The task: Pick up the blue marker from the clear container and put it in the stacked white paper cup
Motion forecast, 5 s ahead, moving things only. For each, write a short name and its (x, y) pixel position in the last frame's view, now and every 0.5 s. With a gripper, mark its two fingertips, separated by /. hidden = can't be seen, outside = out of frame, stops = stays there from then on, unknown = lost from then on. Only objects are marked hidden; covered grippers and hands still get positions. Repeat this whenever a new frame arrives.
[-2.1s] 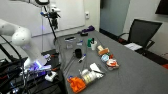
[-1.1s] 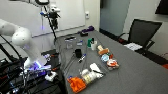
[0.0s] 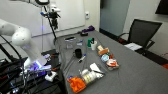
gripper: (55, 30)/(57, 28) (58, 30)/(60, 28) (64, 31)/(67, 28) (69, 34)/(72, 30) (73, 35)/(76, 31) (74, 35)/(78, 31) (74, 35)/(78, 32) (78, 39)/(82, 36) (80, 40)/(84, 37) (80, 41)/(85, 38) (80, 42)/(84, 39)

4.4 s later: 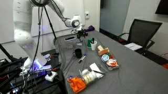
blue-capped marker: (80, 42) (80, 42) (80, 42) (80, 42) (80, 42) (80, 41) (81, 39) (81, 37) (82, 36) (84, 37) (84, 36)
gripper: (80, 40)/(85, 38) (80, 41)/(84, 39) (80, 42)/(84, 40) (82, 43)/(83, 42) (83, 43)/(83, 43) (83, 42)/(83, 42) (83, 40)/(84, 39) (83, 37)/(84, 37) (85, 35)/(86, 34) (87, 36)/(88, 35) (87, 36)/(87, 35)

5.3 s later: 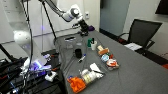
blue-capped marker: (84, 35) (89, 33) (93, 33) (95, 35) (95, 37) (95, 39) (95, 40) (94, 41) (94, 42) (94, 43) (93, 44)
gripper: (87, 34)/(88, 34) (91, 31)/(92, 30) (95, 29)/(96, 29) (96, 32)/(98, 32) (96, 35)/(97, 35) (95, 37)/(96, 36) (96, 38)/(97, 37) (96, 39)/(97, 39) (96, 39)/(98, 39) (95, 39)/(99, 37) (94, 35)/(100, 32)

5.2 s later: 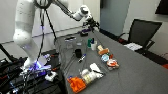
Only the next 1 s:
gripper: (94, 33)/(99, 30) (91, 29)/(96, 26) (89, 28)/(95, 25)

